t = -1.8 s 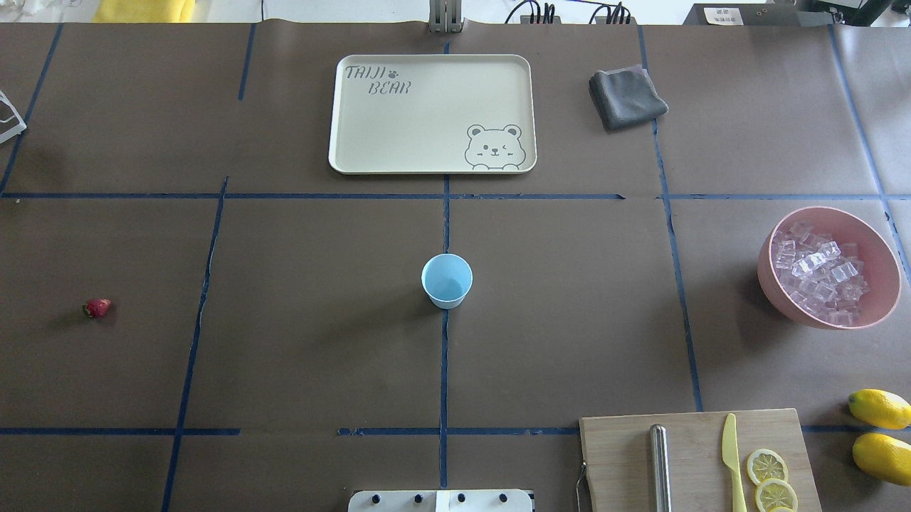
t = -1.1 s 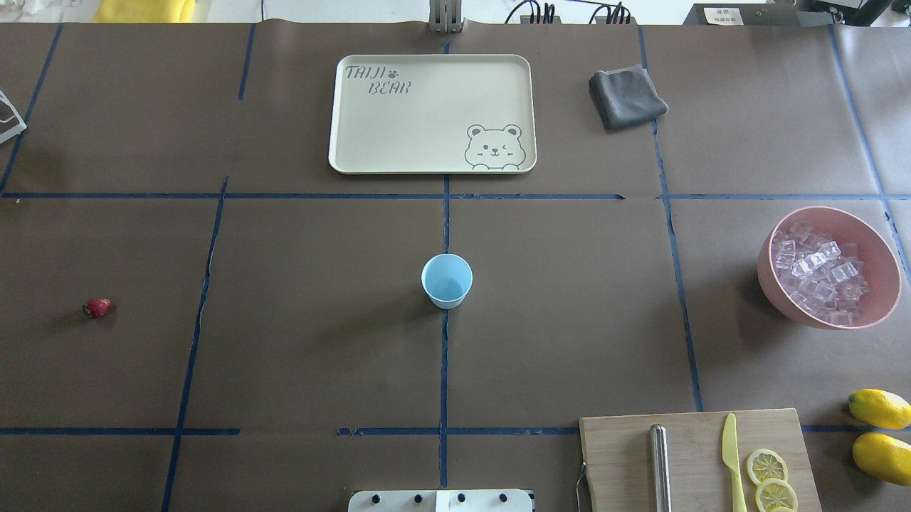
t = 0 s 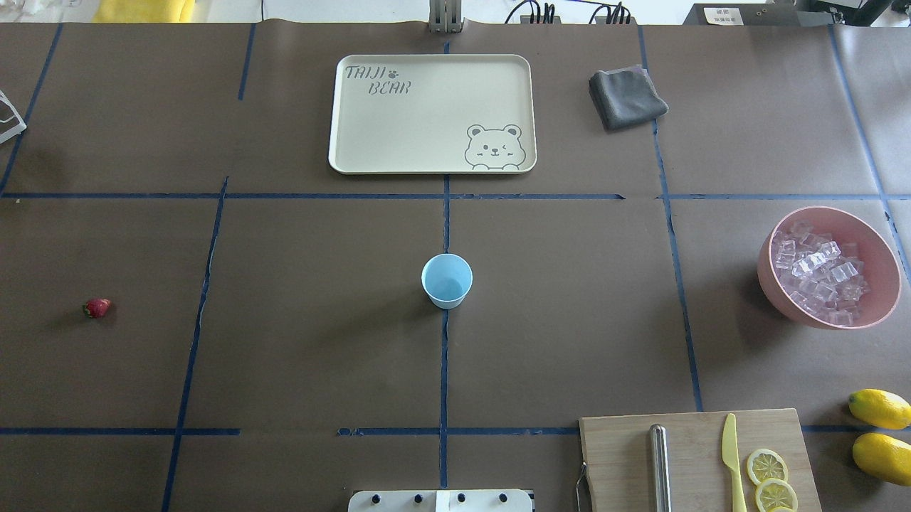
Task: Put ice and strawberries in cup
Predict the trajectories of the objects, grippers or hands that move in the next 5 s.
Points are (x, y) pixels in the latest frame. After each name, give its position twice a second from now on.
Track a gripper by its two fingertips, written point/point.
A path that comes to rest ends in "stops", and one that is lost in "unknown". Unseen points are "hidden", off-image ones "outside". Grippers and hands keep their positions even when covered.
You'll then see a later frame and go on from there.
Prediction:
clear ice cube: (844, 272) (844, 272) (844, 272) (844, 272) (844, 272) (844, 272) (844, 272) (846, 272) (869, 268) (829, 244) (689, 235)
robot's right gripper: outside outside (903, 260)/outside (844, 279)/(889, 265) (828, 288)/(869, 274) (827, 287)/(865, 272) (828, 286)/(860, 274) (838, 282)/(849, 278) (861, 278)/(872, 273) (823, 253)/(835, 250) (688, 240)/(699, 240)

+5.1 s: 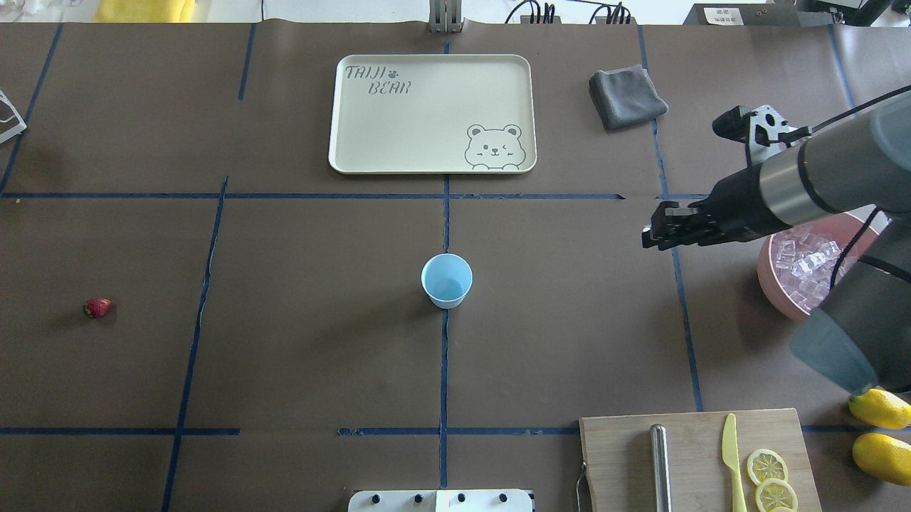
clear ice cube: (651, 233) (503, 249) (436, 271) (442, 286) (446, 294) stops
robot's right gripper: (643, 241)/(655, 243) (481, 265)/(495, 269) (436, 275)/(450, 279) (430, 271)/(459, 278) (494, 232)/(540, 248) (673, 216)/(719, 225) (779, 240)/(830, 243) (804, 256)/(858, 269) (799, 255)/(854, 271) (791, 255)/(843, 270) (793, 259)/(837, 271)

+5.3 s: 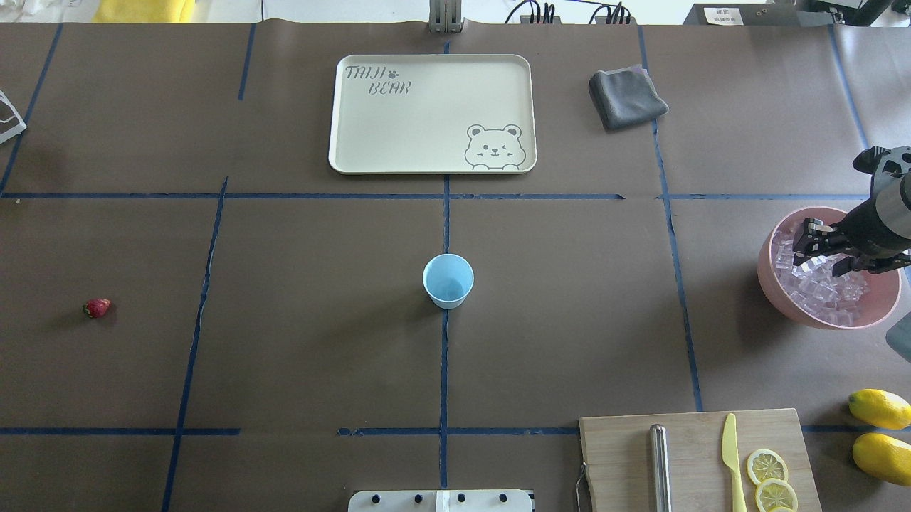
clear ice cube: (807, 265) (810, 265) (798, 251) (696, 244) (558, 257) (468, 260) (444, 278) (444, 287) stops
robot's right gripper: (794, 260)/(834, 271) (801, 264)/(820, 269) (794, 249)/(813, 255) (696, 229)/(715, 235) (521, 261)/(541, 268) (447, 256)/(465, 263) (429, 268)/(448, 276) (444, 248)/(497, 271) (625, 206)/(682, 223) (759, 224)/(817, 222) (794, 248)/(848, 234)

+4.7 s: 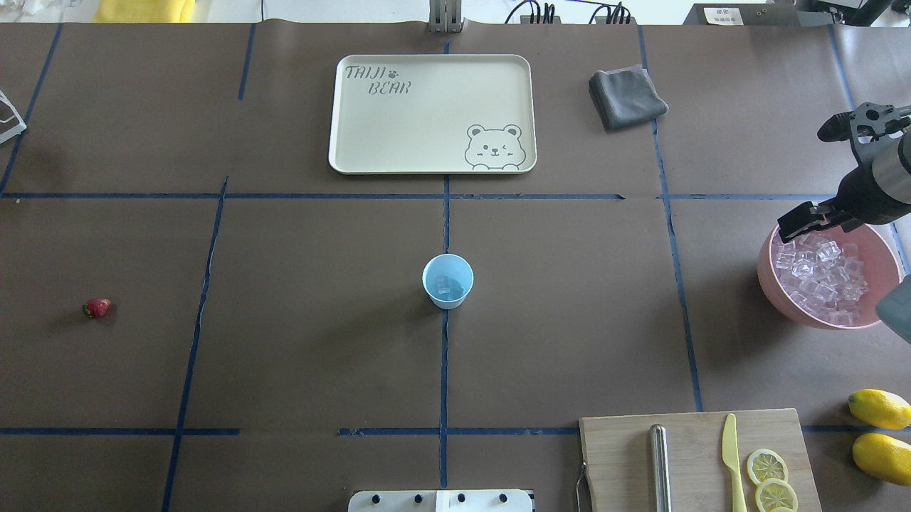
clear ice cube: (827, 252) (827, 252) (827, 252) (827, 252) (828, 253) (716, 252) (582, 251) (489, 256) (472, 270) (455, 285) (453, 287)
robot's right gripper: (782, 237)/(839, 227) (799, 253)/(853, 239) (806, 259)/(853, 247) (812, 260)/(846, 252) (820, 258)/(834, 255) (779, 216)/(793, 214) (578, 231)/(593, 234) (461, 265)/(474, 270) (440, 277)/(453, 282) (438, 251)/(482, 267) (616, 210)/(672, 228)

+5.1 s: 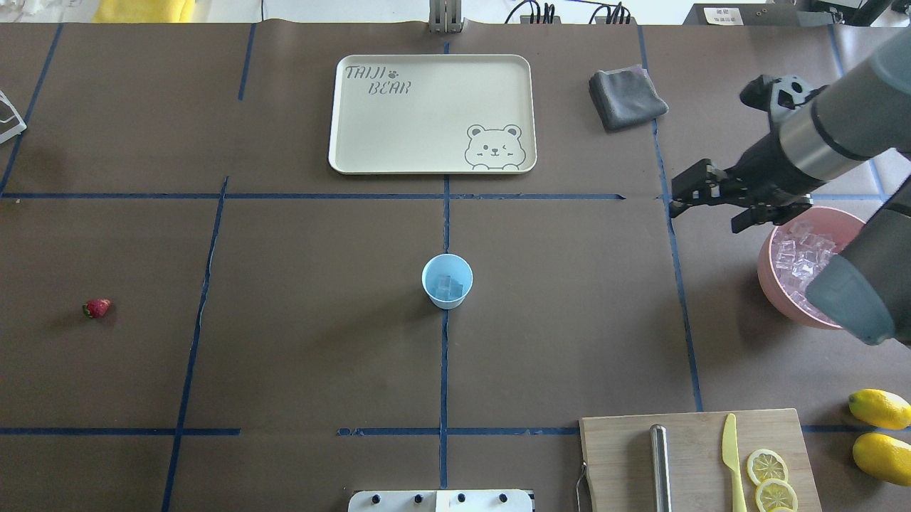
red strawberry: (97, 307) (97, 307) (97, 307) (97, 307) (97, 307) (97, 307) (126, 299) (219, 286) (370, 284) (444, 277) (453, 282)
robot's left gripper: outside outside/(28, 306) (42, 289)/(96, 301) (66, 289)/(114, 301) (72, 303)/(117, 314) (76, 310)/(115, 319) (103, 318)/(119, 322) (238, 287)/(254, 286) (393, 292)/(410, 288) (435, 286)/(453, 282) (441, 284)/(466, 279)
robot's right gripper: (674, 214)/(731, 227) (829, 242)/(886, 237) (844, 247)/(900, 240) stops

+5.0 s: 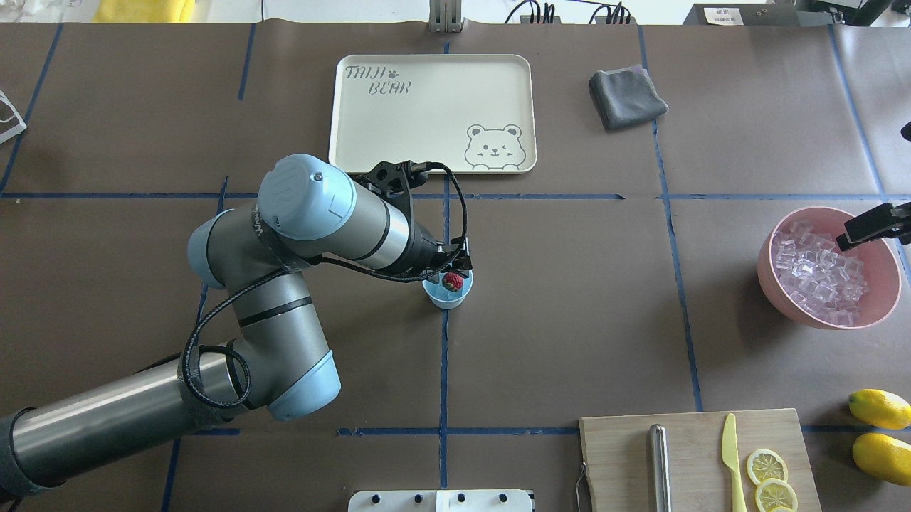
robot's left gripper: (442, 284)/(466, 279) (398, 274)/(449, 264) (225, 245)/(279, 250) outside/(41, 272) outside outside outside outside outside outside outside
robot's right gripper: (841, 245)/(897, 239) (854, 240)/(910, 233) outside outside outside outside outside outside outside outside outside

